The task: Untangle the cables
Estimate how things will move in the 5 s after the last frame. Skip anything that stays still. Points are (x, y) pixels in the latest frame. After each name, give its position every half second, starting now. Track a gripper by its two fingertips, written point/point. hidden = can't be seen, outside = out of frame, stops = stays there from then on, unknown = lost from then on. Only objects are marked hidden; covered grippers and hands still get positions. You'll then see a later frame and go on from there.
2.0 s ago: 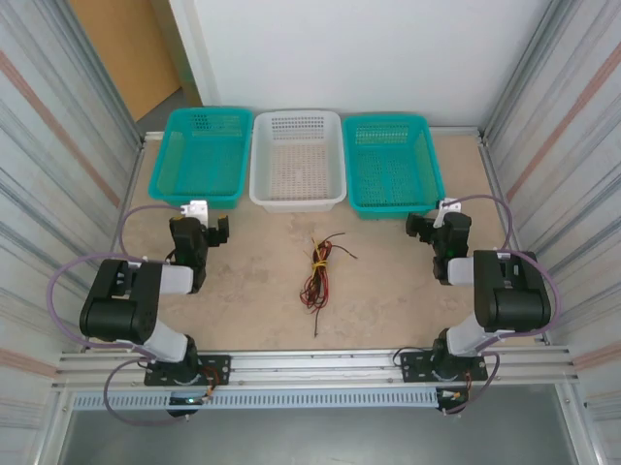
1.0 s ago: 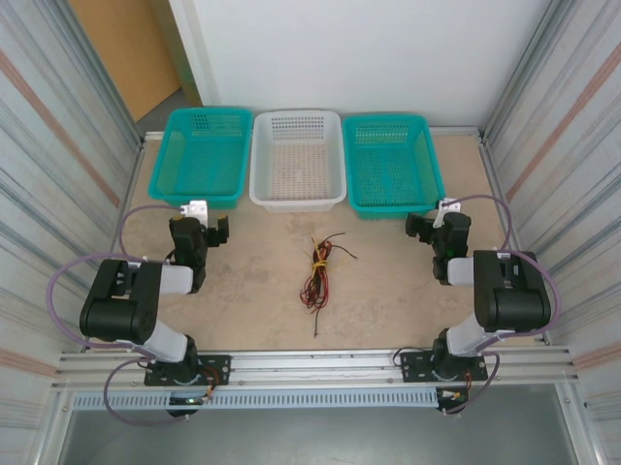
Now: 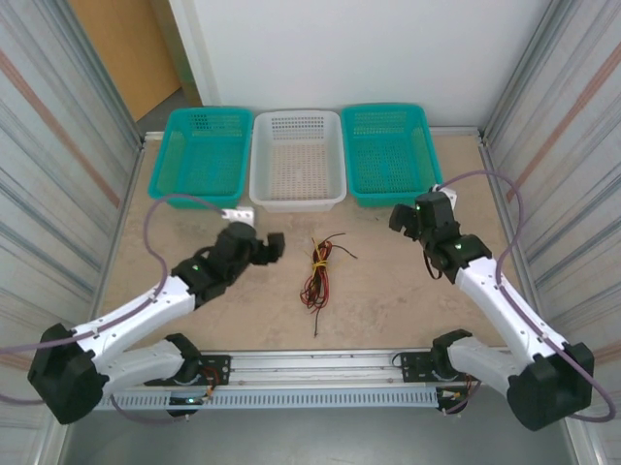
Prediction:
yellow cable: (318, 264) (318, 264) (319, 264) (320, 264) (314, 263) (306, 255) (296, 257) (287, 260) (285, 259) (294, 259) (303, 245)
red cable: (316, 278) (316, 278) (317, 278) (320, 279) (313, 277) (313, 268) (307, 272) (300, 275) (299, 272) (305, 270) (309, 255)
black cable: (319, 276) (319, 276) (320, 276) (321, 277) (316, 276) (315, 269) (309, 274) (303, 278) (300, 278) (306, 275) (310, 262)
robot's left gripper: (244, 234)/(277, 235) (277, 267)/(308, 270) (274, 276)/(301, 277) (276, 276)/(302, 277) (267, 260)/(296, 256) (259, 249)/(285, 240) (274, 255)/(297, 245) (285, 257)/(292, 253) (294, 255)/(299, 252) (298, 252)/(301, 250) (304, 237)/(306, 236)
robot's right gripper: (402, 213)/(437, 224) (354, 251)/(384, 253) (345, 255)/(360, 258) (346, 256)/(348, 256) (329, 249)/(329, 249) (319, 241)/(319, 241) (298, 246)/(298, 246) (293, 249)/(293, 249) (294, 246)/(294, 246) (313, 233)/(313, 233) (347, 221)/(347, 221)

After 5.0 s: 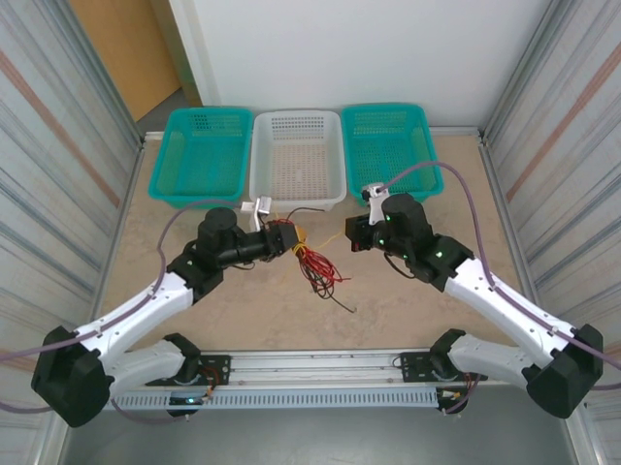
yellow cable: (303, 245) (298, 230) (287, 218) (274, 223) (259, 233) (255, 238) (253, 255) (253, 260) (258, 253) (261, 240) (272, 217)
red cable: (309, 255) (311, 238) (304, 223) (290, 220) (271, 219) (266, 220) (261, 234) (265, 242) (270, 239) (271, 225) (284, 201)
black cable: (310, 262) (312, 244) (304, 229) (291, 227) (276, 227) (270, 228) (266, 241) (270, 250) (275, 246) (275, 230) (288, 208)
robot's left gripper: (304, 237)/(306, 236) (301, 218)/(301, 217) (287, 203)/(287, 201) (265, 211)/(265, 208) (246, 217)/(246, 213) (241, 219)/(240, 215) (235, 237)/(234, 232) (241, 251)/(240, 246) (254, 250)/(253, 246) (248, 239)/(246, 235) (262, 198)/(259, 194)
robot's right gripper: (347, 221)/(347, 221) (346, 223)/(346, 223) (341, 230)/(341, 230) (312, 249)/(312, 249) (296, 257)/(296, 257) (287, 271)/(287, 271) (290, 277)/(290, 277) (288, 282)/(288, 282) (295, 275)/(296, 275) (328, 259)/(346, 255) (338, 259)/(347, 261)

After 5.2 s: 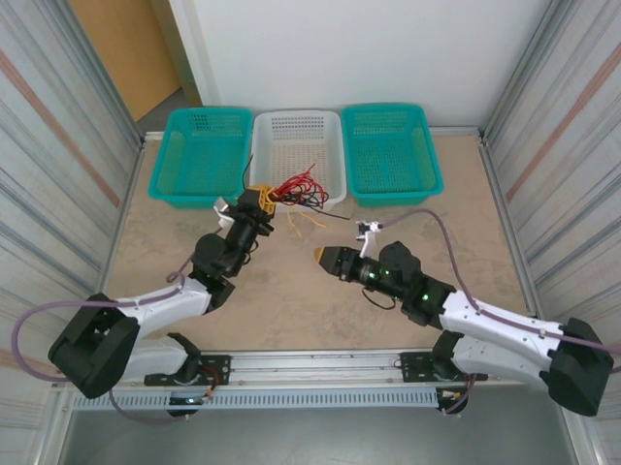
yellow cable: (278, 206) (281, 209) (283, 211) (283, 214) (278, 220) (275, 222) (280, 216) (278, 214) (274, 213) (264, 215) (258, 217)
red cable: (291, 190) (295, 195) (299, 200) (298, 210) (290, 226) (285, 237) (294, 232) (293, 230) (288, 228) (273, 220) (267, 211)
black cable: (295, 198) (296, 202) (298, 207) (296, 216) (290, 232) (287, 243) (295, 239) (294, 237) (290, 234) (278, 226) (272, 217)
robot's left gripper: (269, 188)/(266, 185) (275, 185)/(272, 182) (275, 185)/(272, 182) (282, 210)/(280, 207) (266, 228)/(267, 225) (274, 215)/(276, 217) (281, 209)/(283, 211) (280, 208)/(282, 210) (279, 206)/(281, 208) (264, 205)/(266, 205) (245, 200)/(246, 197)
robot's right gripper: (316, 251)/(323, 251) (298, 239)/(301, 238) (302, 233)/(302, 233) (349, 217)/(349, 217) (362, 173)/(362, 173) (346, 196)/(363, 203) (334, 192)/(344, 203) (326, 189)/(331, 198) (327, 189)/(327, 189) (314, 186)/(314, 186) (272, 234)/(272, 234)

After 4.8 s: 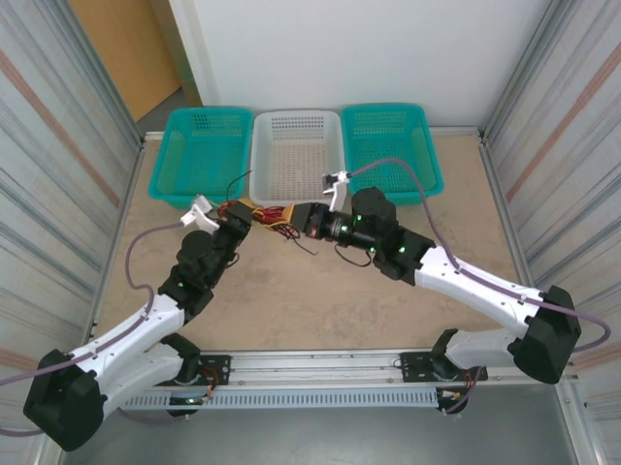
yellow cable: (257, 216) (260, 219) (272, 217) (279, 218) (285, 219) (287, 220) (278, 219) (265, 221) (268, 220) (281, 215) (284, 211)
red cable: (264, 215) (273, 204) (280, 192) (284, 208) (289, 225) (290, 236) (283, 233) (271, 214) (269, 196) (274, 183) (273, 182)
black cable: (271, 222) (275, 210) (284, 200) (288, 217) (292, 233) (292, 244) (284, 241) (274, 222) (272, 204) (276, 192) (276, 192)
robot's left gripper: (247, 203)/(248, 201) (246, 199)/(246, 196) (254, 188)/(253, 185) (273, 186)/(271, 184) (272, 207)/(271, 205) (272, 221)/(273, 219) (257, 221)/(258, 218) (239, 208)/(240, 205) (231, 190)/(230, 187) (237, 177)/(235, 173) (248, 165)/(245, 162)
robot's right gripper: (285, 212)/(285, 212) (281, 258)/(281, 258) (299, 258)/(299, 258) (336, 236)/(336, 236) (365, 201)/(365, 201) (362, 174)/(362, 174) (340, 167)/(340, 167) (298, 234)/(298, 234) (293, 281)/(293, 281) (316, 285)/(316, 285) (350, 256)/(350, 256)

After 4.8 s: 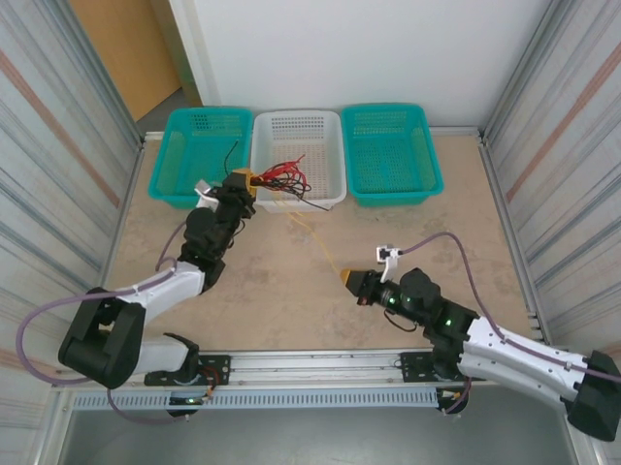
yellow cable: (289, 212) (275, 209) (266, 208) (279, 212) (291, 216) (293, 233) (288, 235) (287, 220) (299, 219) stops
red cable: (277, 174) (267, 194) (262, 213) (275, 226) (287, 240) (292, 248) stops
black cable: (278, 184) (271, 203) (268, 222) (278, 234) (289, 247) (296, 258) (298, 264) (295, 263) stops
robot's left gripper: (250, 173)/(247, 169) (235, 168)/(233, 166) (240, 200)/(238, 199) (247, 225)/(248, 223) (261, 232)/(263, 229) (269, 229)/(269, 226) (270, 254)/(272, 247) (268, 248)/(272, 230) (236, 239)/(247, 227) (266, 234)/(275, 228) (270, 233)/(274, 230)
robot's right gripper: (343, 272)/(343, 272) (348, 236)/(348, 236) (352, 206)/(352, 206) (360, 147)/(360, 147) (347, 165)/(347, 165) (355, 171)/(355, 171) (359, 165)/(359, 165) (373, 165)/(373, 165) (385, 162)/(385, 162) (383, 161)/(383, 161) (378, 160)/(378, 160)

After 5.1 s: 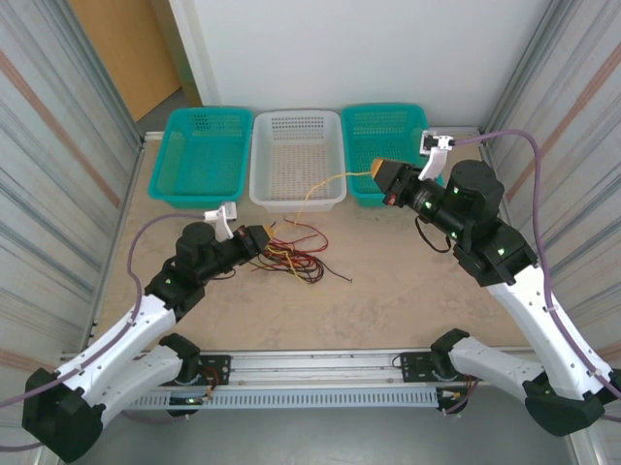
yellow cable: (299, 219) (298, 219) (299, 217) (301, 216) (306, 208) (285, 196) (264, 184) (222, 159) (191, 139) (192, 139) (204, 146)
robot's left gripper: (272, 232)/(273, 231) (271, 231)/(274, 228) (270, 236)/(275, 233) (274, 235)/(275, 234) (276, 237)/(276, 237) (277, 253)/(277, 253) (248, 224)/(249, 224) (200, 185)/(200, 185) (178, 157)/(179, 156) (169, 148)/(169, 148) (188, 153)/(191, 144)
robot's right gripper: (376, 162)/(377, 162) (374, 165)/(374, 165) (375, 165)/(375, 165) (377, 163)/(377, 164) (407, 156)/(407, 156) (415, 163)/(415, 163) (414, 151)/(429, 167) (366, 205)/(383, 213) (319, 256)/(339, 256) (324, 256)/(343, 257) (329, 253)/(349, 256)

